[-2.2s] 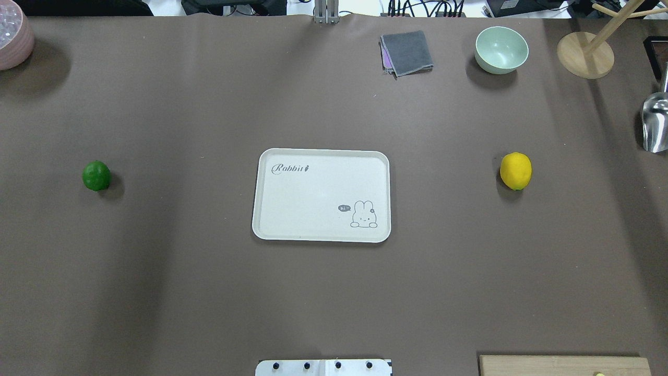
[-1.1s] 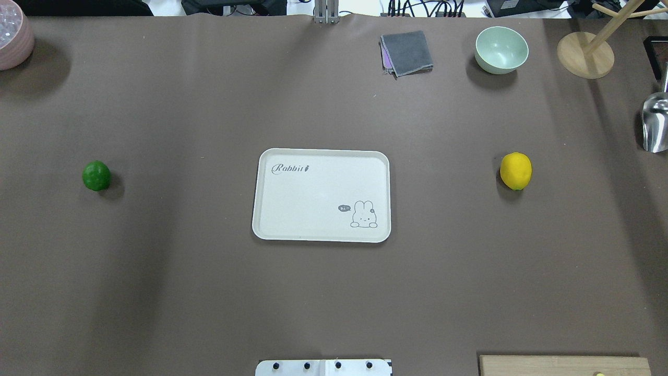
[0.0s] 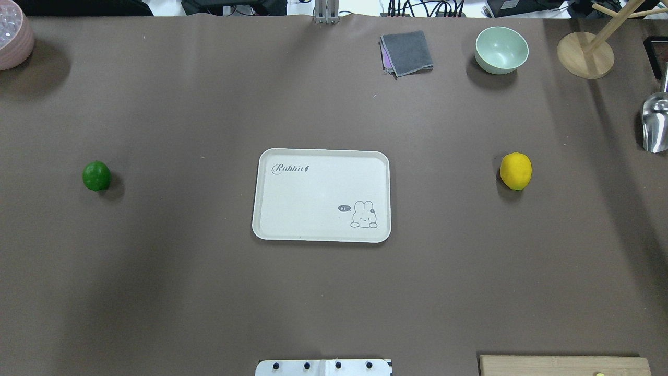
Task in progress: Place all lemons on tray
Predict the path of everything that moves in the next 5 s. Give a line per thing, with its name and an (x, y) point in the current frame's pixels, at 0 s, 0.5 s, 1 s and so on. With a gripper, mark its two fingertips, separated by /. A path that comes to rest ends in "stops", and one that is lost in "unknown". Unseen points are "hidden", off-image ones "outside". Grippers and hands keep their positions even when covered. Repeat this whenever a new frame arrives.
green lime: (97, 175) (97, 175) (97, 175) (97, 175) (97, 175) (97, 175) (95, 177) (84, 178) (47, 174) (0, 169) hidden
yellow lemon: (516, 171) (516, 171) (516, 171) (516, 171) (516, 171) (516, 171) (516, 171) (519, 171) (515, 170) (508, 169) (472, 162)
robot's left gripper: outside outside/(11, 185) (23, 184)/(68, 180) (49, 182)/(91, 179) (56, 183)/(97, 181) (64, 181)/(102, 179) (74, 181)/(100, 180) (74, 183)/(94, 181) (19, 181)/(40, 180) outside outside
robot's right gripper: outside outside (610, 125)/(653, 128) (550, 142)/(590, 143) (522, 154)/(558, 154) (507, 158)/(542, 157) (501, 165)/(535, 162) (499, 169)/(530, 167) (499, 173)/(523, 171) (483, 167)/(507, 166) (434, 160)/(459, 160)

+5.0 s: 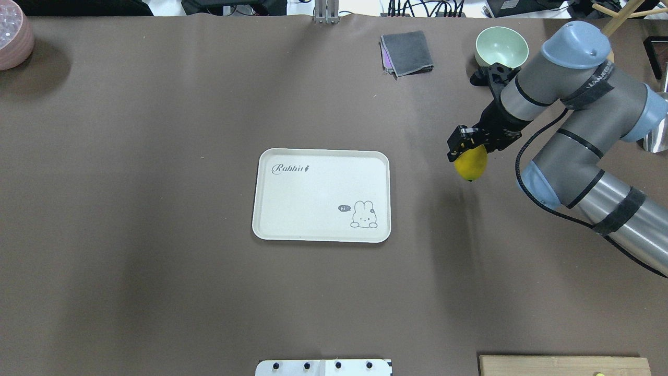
green lime: hidden (62, 145) (107, 154) (157, 163) (203, 171) (229, 172) (249, 171) (270, 176) (291, 182) (299, 184) (297, 185)
yellow lemon: (471, 162) (403, 172) (388, 181) (379, 190) (372, 197) stops
robot's left gripper: outside (32, 153)/(58, 147) (110, 150)/(135, 144) (156, 166)/(180, 161) (194, 176)/(216, 170) (220, 179)/(241, 171) (241, 178)/(261, 168) (272, 188)/(290, 178) (286, 191)/(305, 180) (235, 193)/(272, 173) (129, 190)/(174, 181)
robot's right gripper: (432, 160)/(457, 161) (383, 165)/(410, 171) (358, 180)/(384, 184) (354, 186)/(380, 189) (355, 188)/(381, 191) (358, 191)/(384, 193) (355, 186)/(391, 190) (362, 169)/(399, 175) (399, 148)/(437, 158) (446, 139)/(488, 146) (521, 151)/(564, 150)

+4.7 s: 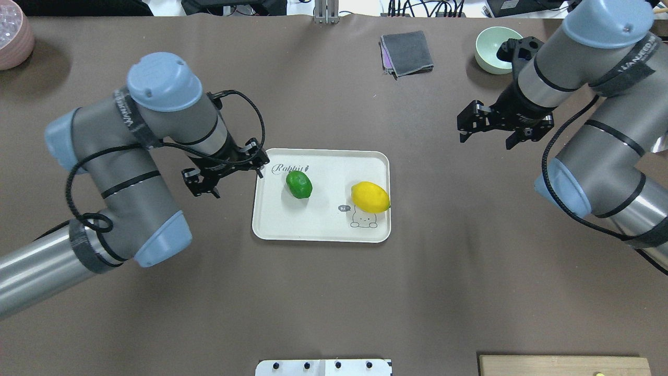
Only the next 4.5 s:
robot's left gripper: (186, 192)/(228, 177) (70, 190)/(117, 185) outside/(34, 206) outside outside outside outside outside stops
robot's right gripper: (484, 144)/(527, 147) (558, 159)/(601, 156) (615, 175)/(658, 172) outside outside outside outside outside stops

